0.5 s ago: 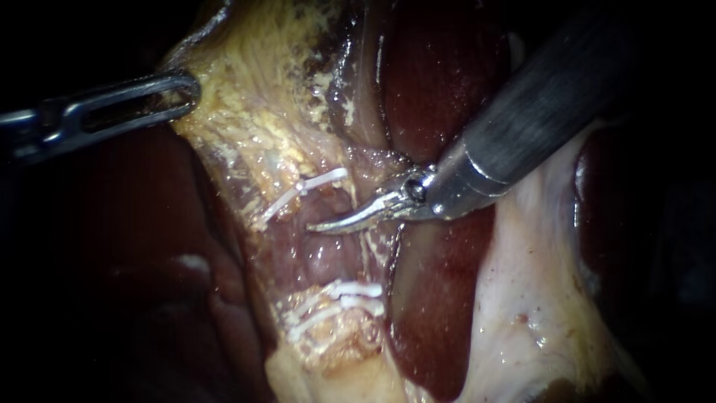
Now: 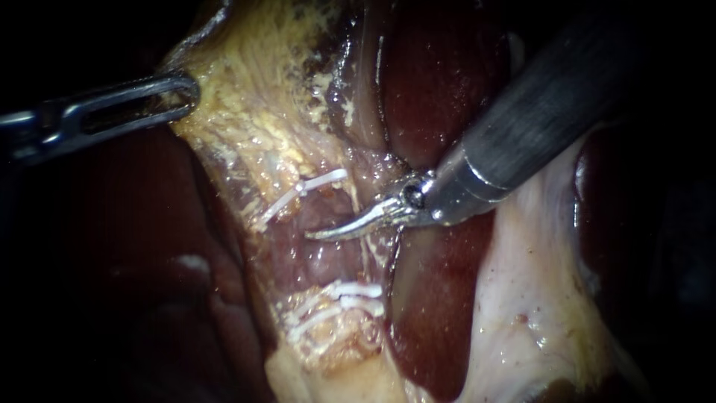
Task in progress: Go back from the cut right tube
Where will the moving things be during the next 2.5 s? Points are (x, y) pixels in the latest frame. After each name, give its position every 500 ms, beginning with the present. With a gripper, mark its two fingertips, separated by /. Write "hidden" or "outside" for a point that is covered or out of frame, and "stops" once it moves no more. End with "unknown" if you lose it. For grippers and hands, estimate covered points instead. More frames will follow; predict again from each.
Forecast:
yellowish gallbladder tissue: (275, 94) (275, 94) (275, 94) (275, 94) (284, 98) (321, 105)
left gripper (grasping forceps): (196, 88)/(198, 96) (196, 90)/(198, 97) (196, 90)/(198, 97) (197, 91)/(199, 98) (213, 97)/(215, 106) (305, 120)/(308, 129)
right gripper (curved scissors): (305, 234)/(308, 236) (309, 231)/(312, 246) (347, 244)/(361, 285) (374, 210)/(386, 268) (403, 201)/(417, 262) (421, 201)/(435, 263)

